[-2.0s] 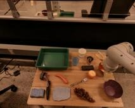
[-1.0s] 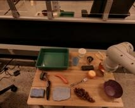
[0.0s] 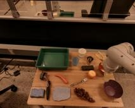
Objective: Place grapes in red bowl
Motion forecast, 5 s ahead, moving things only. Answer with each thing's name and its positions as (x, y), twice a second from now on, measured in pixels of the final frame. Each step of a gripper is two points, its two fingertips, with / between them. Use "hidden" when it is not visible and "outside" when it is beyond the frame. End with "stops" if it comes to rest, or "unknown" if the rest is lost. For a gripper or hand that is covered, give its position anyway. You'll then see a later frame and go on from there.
robot's right gripper: (105, 80)/(101, 64) (102, 82)/(97, 66) (93, 92)/(87, 74) (86, 98)/(80, 79) (80, 98)/(75, 80) (80, 100)/(76, 82) (80, 100)/(76, 82) (81, 99)/(78, 83) (83, 100)/(81, 84) (83, 102)/(81, 86) (81, 102)/(78, 86)

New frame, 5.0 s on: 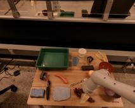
bunch of dark red grapes: (84, 95) (84, 95) (84, 95) (84, 95) (84, 94) (84, 90) (84, 87) (86, 81) (89, 76) (92, 70) (97, 68)
robot's right gripper: (81, 102)/(78, 86) (80, 102)/(77, 86) (82, 102)/(79, 86) (83, 100)/(81, 88) (82, 95)/(82, 92) (82, 93)/(82, 91) (84, 86)/(84, 85) (87, 75)/(86, 73) (92, 68)/(92, 67) (93, 68)/(92, 67) (96, 68)/(96, 66)

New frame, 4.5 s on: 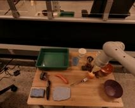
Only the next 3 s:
bunch of dark red grapes: (92, 70) (97, 68) (103, 66) (106, 63) (107, 64) (107, 66) (107, 68)
robot's right gripper: (93, 68)/(92, 67) (96, 68)/(96, 66) (102, 64)/(102, 63) (105, 60)/(106, 59) (108, 60)/(108, 59) (107, 64)/(109, 56) (106, 66)/(110, 53)

